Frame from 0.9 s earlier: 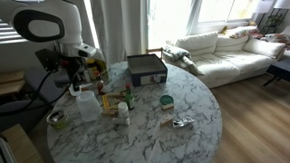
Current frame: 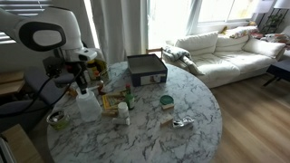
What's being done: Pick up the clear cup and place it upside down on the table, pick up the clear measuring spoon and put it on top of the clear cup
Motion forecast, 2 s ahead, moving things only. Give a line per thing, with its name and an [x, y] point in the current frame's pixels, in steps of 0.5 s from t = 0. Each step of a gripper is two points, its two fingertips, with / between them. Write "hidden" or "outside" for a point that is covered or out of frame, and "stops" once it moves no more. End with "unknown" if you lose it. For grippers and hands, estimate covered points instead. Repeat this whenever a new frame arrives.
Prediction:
gripper: [84, 94]/[84, 93] [87, 94]/[84, 90] [90, 79]/[84, 71] [82, 62]/[74, 52] [79, 50]/[69, 39]

